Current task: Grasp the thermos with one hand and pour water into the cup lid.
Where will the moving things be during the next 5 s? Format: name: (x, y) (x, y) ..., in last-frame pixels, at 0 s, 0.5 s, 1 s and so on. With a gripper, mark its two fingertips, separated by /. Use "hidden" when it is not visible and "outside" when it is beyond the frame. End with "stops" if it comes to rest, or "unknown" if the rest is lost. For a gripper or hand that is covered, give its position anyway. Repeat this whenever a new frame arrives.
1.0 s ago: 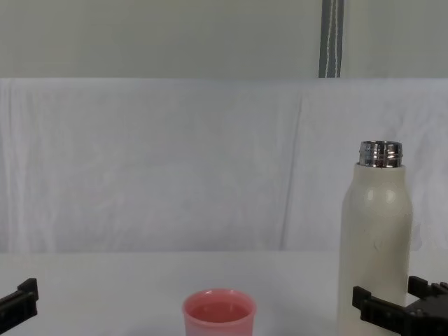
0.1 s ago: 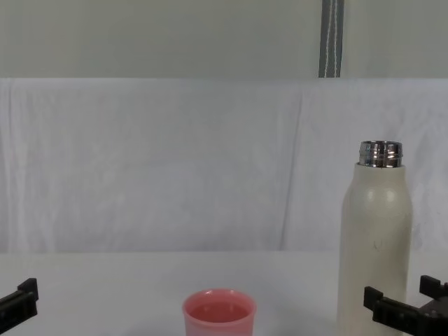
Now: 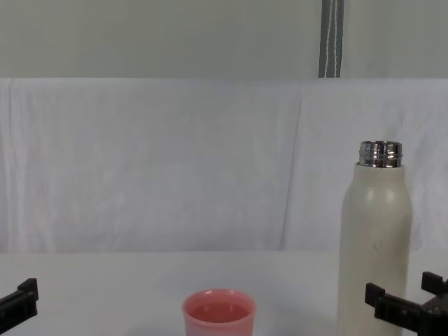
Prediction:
right gripper: (370, 293)/(426, 281) (385, 277)/(444, 266) (397, 263)/(447, 252) (391, 278)/(446, 265) (385, 293)/(445, 278) (381, 304)/(444, 288) (385, 300)/(447, 284) (386, 297)/(447, 282) stops

